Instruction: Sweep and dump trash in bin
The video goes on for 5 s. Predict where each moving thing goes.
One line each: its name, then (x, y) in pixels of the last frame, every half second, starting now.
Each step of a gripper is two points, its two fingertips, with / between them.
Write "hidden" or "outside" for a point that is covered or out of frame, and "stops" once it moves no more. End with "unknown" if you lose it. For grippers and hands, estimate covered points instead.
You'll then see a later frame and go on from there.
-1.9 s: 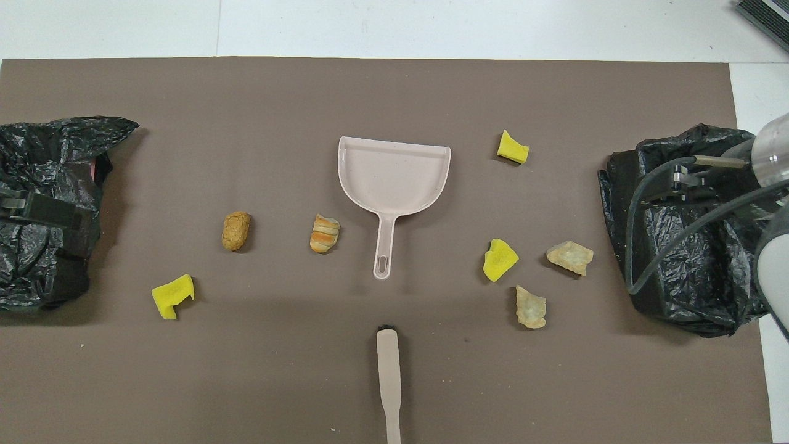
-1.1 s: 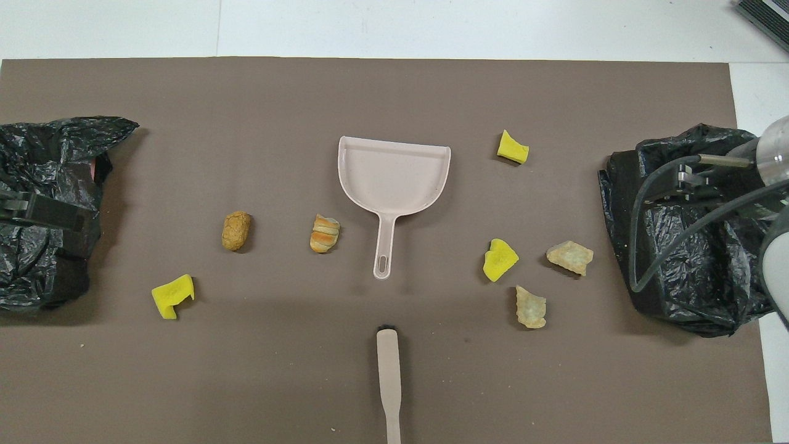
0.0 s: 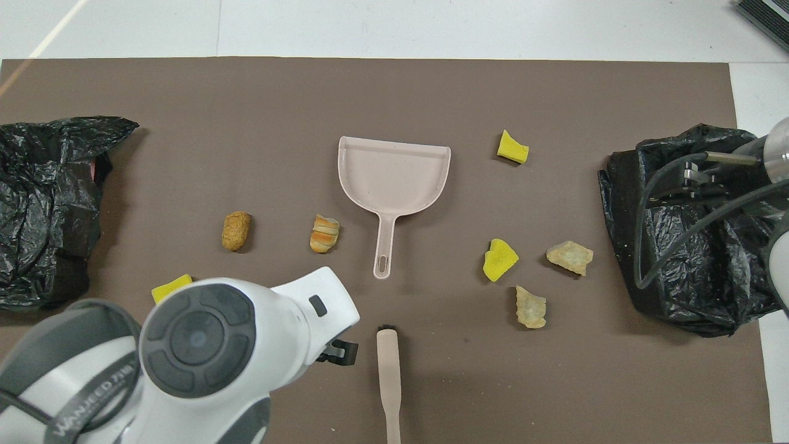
pale pink dustpan: (393, 190) (393, 190) (393, 190) (393, 190) (393, 190) (393, 190) (393, 190) (395, 189) (392, 182) (390, 164) (393, 177)
beige hand brush: (391, 393) (391, 393) (391, 393) (391, 393) (391, 393) (395, 393) (378, 389) (330, 368) (262, 322) (172, 299) (126, 329)
robot's left gripper: (338, 352)/(279, 339) (387, 409)/(336, 396) (414, 435)/(366, 426) (420, 442)/(373, 434) (420, 440)/(374, 432) (406, 440)/(381, 435) outside (337, 411)/(323, 412) (272, 343)/(258, 347) (198, 326)/(183, 332) (148, 353)/(134, 362)
robot's right gripper: (716, 212)/(647, 201) (704, 210)/(636, 201) (640, 203)/(574, 200) (520, 202)/(464, 198) (444, 206)/(395, 199) (407, 223)/(360, 217) (405, 236)/(365, 231) (395, 241)/(379, 239) (397, 234)/(382, 235) (429, 208)/(415, 216) (454, 194)/(447, 208)

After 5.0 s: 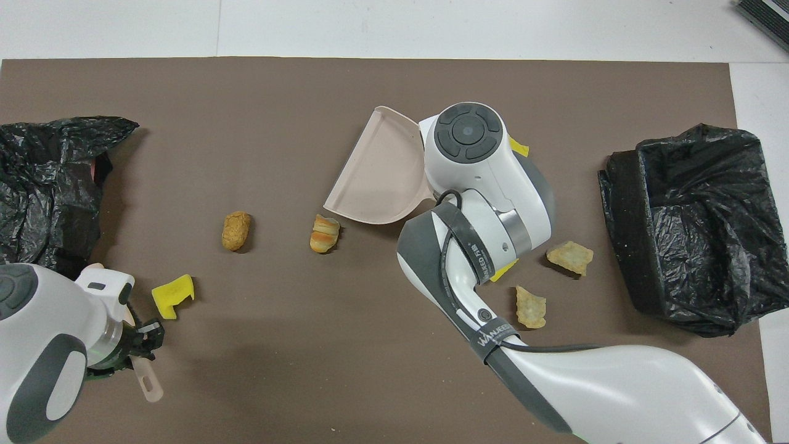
pale pink dustpan: (392, 176) (406, 195) (408, 202) (408, 203) (408, 203) (408, 203) (408, 203) (408, 203) (408, 203) (411, 202) (427, 189)
beige hand brush: (125, 329) (178, 324) (226, 285) (241, 269) (283, 273) (360, 273) (354, 262) (329, 254) (344, 256) (347, 255) (328, 254)
brown oval nugget: (235, 231) (235, 231) (239, 219) (258, 210) (295, 207) (352, 193) (352, 188) (356, 187) (373, 193) (388, 196) (408, 183)
orange striped pastry piece: (324, 234) (324, 234) (324, 234) (324, 234) (342, 231) (421, 214) (420, 215) (421, 215) (421, 215) (423, 213) (438, 202)
notched yellow sponge scrap: (173, 295) (199, 282) (250, 252) (270, 242) (314, 239) (407, 228) (399, 234) (401, 233) (401, 233) (402, 231) (416, 219)
robot's left gripper: (147, 352)/(133, 361) (197, 351)/(184, 357) (246, 309)/(234, 315) (256, 297)/(243, 300) (322, 302)/(310, 304) (384, 299)/(371, 301) (370, 292)/(358, 294) (312, 264)/(299, 268) (337, 272)/(324, 274) (371, 290)/(358, 290) (331, 279)/(319, 281)
robot's right gripper: (453, 194)/(446, 208) (467, 186)/(466, 201) (465, 186)/(466, 202) (464, 186)/(466, 202) (465, 187)/(466, 202) (466, 188)/(467, 203) (466, 188)/(467, 203) (466, 188)/(468, 203) (467, 188)/(468, 203) (469, 187)/(470, 202) (483, 183)/(483, 198)

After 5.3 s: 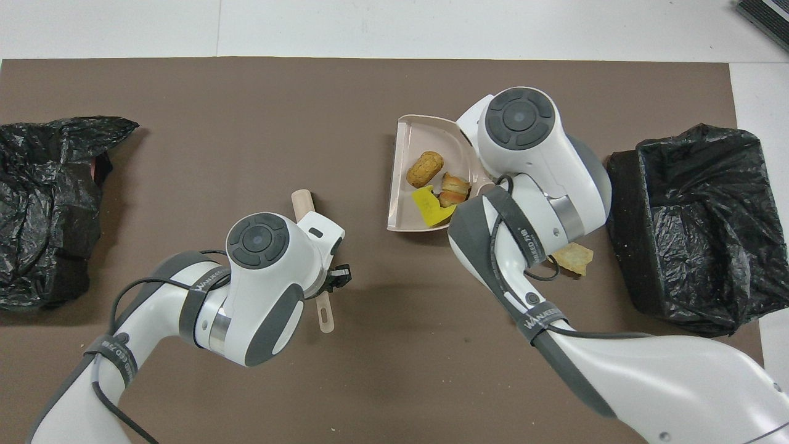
pale pink dustpan: (443, 176) (546, 187) (656, 204) (738, 222) (754, 227) (756, 228) (782, 225) (760, 204) (609, 178) (476, 155) (419, 155)
beige hand brush: (313, 258) (335, 307) (356, 358) (357, 365) stops
brown oval nugget: (424, 169) (523, 180) (631, 196) (712, 213) (718, 219) (684, 220) (663, 215) (663, 215) hidden (663, 215) (663, 215)
orange striped pastry piece: (454, 190) (554, 203) (664, 222) (747, 237) (750, 243) (713, 249) (699, 245) hidden (699, 245) stops
notched yellow sponge scrap: (432, 207) (533, 222) (644, 243) (728, 258) (728, 263) (690, 270) (678, 274) stops
robot's left gripper: (330, 287)/(317, 290) (366, 353)/(353, 355) (371, 400)/(358, 402) (373, 368)/(336, 379) (339, 293)/(293, 310) (293, 222)/(245, 231) (219, 199)/(166, 201) (116, 211)/(56, 211) (101, 210)/(40, 213) (82, 231)/(16, 228) (102, 241)/(37, 234)
robot's right gripper: (511, 171)/(509, 187) (606, 181)/(604, 198) (750, 204)/(750, 222) outside outside outside outside outside (635, 218)/(620, 232) (507, 205)/(490, 212) (404, 216)/(388, 217)

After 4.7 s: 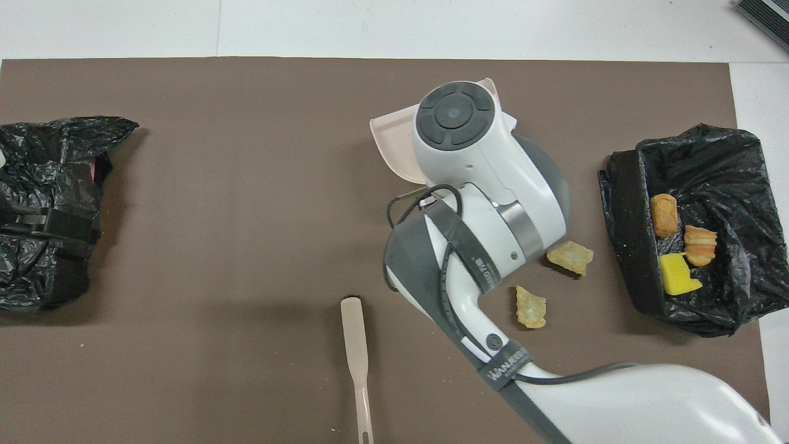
pale pink dustpan: (448, 147) (400, 160) (378, 176) (360, 194) (357, 196) (357, 196) (357, 196) (357, 196) (357, 196) (354, 191) (338, 176)
robot's left gripper: (94, 238)/(27, 232) (100, 241)/(34, 234) (103, 241)/(37, 234) (123, 245)/(58, 236) (157, 235)/(94, 225) (217, 212)/(160, 206) (301, 203)/(250, 205) (369, 221)/(322, 225) (383, 240)/(343, 244) (372, 243)/(357, 246) (335, 219)/(320, 219)
robot's right gripper: (457, 205)/(441, 209) (382, 224)/(366, 224) (361, 241)/(345, 240) (365, 238)/(350, 239) (368, 236)/(345, 236) (390, 253)/(347, 255) (411, 360)/(363, 367) (401, 397)/(357, 406) (380, 405)/(341, 413) (375, 406)/(349, 410) (370, 411)/(358, 413)

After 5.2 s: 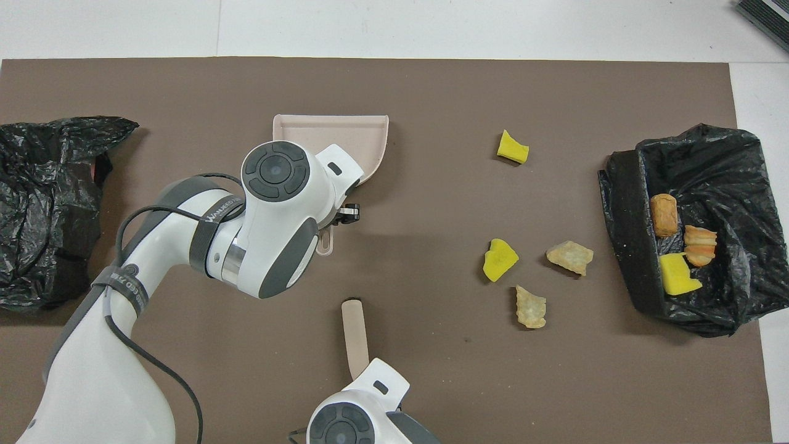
pale pink dustpan: (329, 169) (330, 163) (321, 172) (368, 211) (382, 239) (387, 253) (387, 253) (389, 252) (390, 249) (391, 246) (391, 241)
beige hand brush: (359, 370) (370, 369) (481, 359) (555, 361) (568, 357) (528, 334) (510, 317) (479, 324) (440, 318) (443, 300) (483, 285)
yellow sponge chunk: (499, 259) (499, 259) (499, 259) (499, 259) (499, 259) (497, 258) (477, 251) (441, 259) (402, 257) (390, 248) (389, 243)
beige ridged food scrap: (530, 308) (530, 308) (530, 308) (530, 308) (530, 308) (508, 295) (483, 282) (449, 288) (412, 285) (401, 277) (406, 269)
robot's left gripper: (331, 218)/(316, 217) (287, 206)/(274, 198) (268, 213)/(261, 200) (306, 231)/(304, 216) (321, 260)/(320, 245) (322, 263)/(321, 248) (324, 261)/(323, 246) (326, 260)/(325, 245) (329, 261)/(327, 246) stops
robot's right gripper: (372, 411)/(359, 413) (442, 400)/(428, 399) (518, 395)/(504, 393) (562, 404)/(548, 401) (566, 396)/(552, 393) (528, 370)/(515, 368) (514, 349)/(502, 349) (476, 371)/(464, 373) (450, 357)/(437, 360) (459, 333)/(446, 335) (543, 312)/(529, 313)

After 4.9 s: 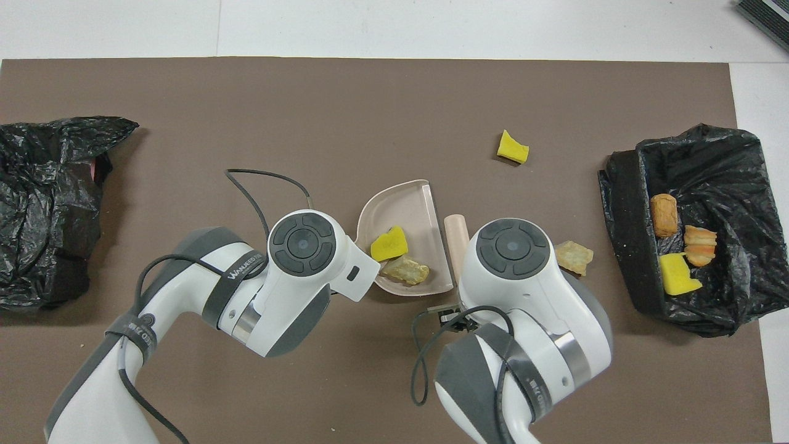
beige hand brush: (466, 287) (563, 275) (609, 282) (610, 291) (575, 284) (497, 289) (459, 272) (507, 224) (544, 172) (521, 177) (481, 205)
yellow sponge chunk: (390, 244) (388, 236) (390, 234) (394, 240) (394, 241) (391, 241) (400, 224) (395, 213) stops
small yellow sponge wedge: (512, 148) (512, 148) (512, 148) (512, 148) (512, 148) (512, 148) (512, 148) (512, 148) (512, 148) (488, 160) (448, 186)
beige ridged food scrap: (406, 271) (410, 258) (412, 257) (416, 262) (417, 263) (404, 269) (391, 259) (383, 248) stops
beige angular food scrap: (570, 257) hidden (570, 257) (570, 257) (538, 253) (464, 261) (420, 271) (407, 266) stops
robot's left gripper: (331, 262)/(327, 248) (334, 263)/(328, 249) (338, 266)/(332, 252) (341, 270)/(335, 256) (340, 271)/(334, 257) (340, 275)/(335, 261) (340, 276)/(334, 262) (332, 270)/(326, 256) stops
robot's right gripper: (526, 314)/(512, 315) (595, 308)/(580, 310) (631, 321)/(616, 322) (618, 328)/(604, 330) (558, 310)/(545, 311) (484, 325)/(472, 327) (470, 311)/(457, 314) (523, 257)/(511, 261) (576, 190)/(564, 196) (543, 196)/(532, 201) (482, 244)/(471, 251)

